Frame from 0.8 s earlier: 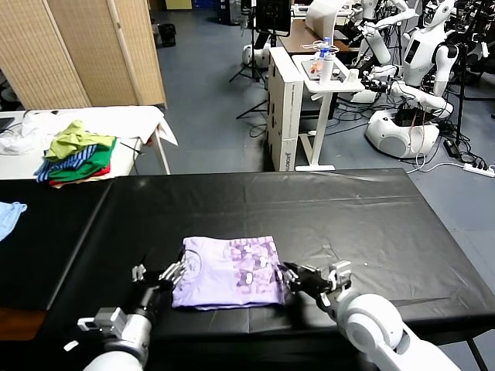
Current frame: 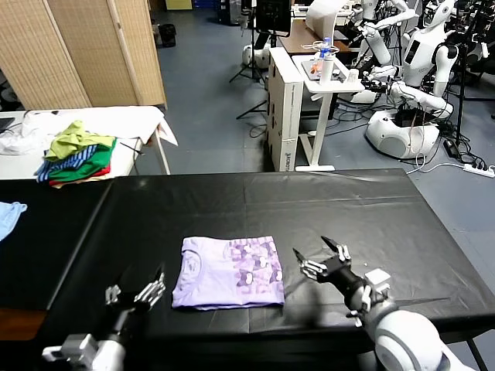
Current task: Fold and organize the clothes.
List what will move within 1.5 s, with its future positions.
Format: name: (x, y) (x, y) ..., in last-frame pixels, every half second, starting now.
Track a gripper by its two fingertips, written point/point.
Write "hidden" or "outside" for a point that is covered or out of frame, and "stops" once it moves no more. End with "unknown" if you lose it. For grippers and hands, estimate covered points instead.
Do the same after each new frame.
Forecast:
robot's left gripper: (138, 261)/(171, 256) (125, 289)/(161, 285) (120, 295)/(157, 291) (122, 300)/(160, 296)
robot's right gripper: (318, 234)/(289, 246) (341, 250)/(308, 260) (352, 276)/(318, 285) (356, 288)/(321, 296)

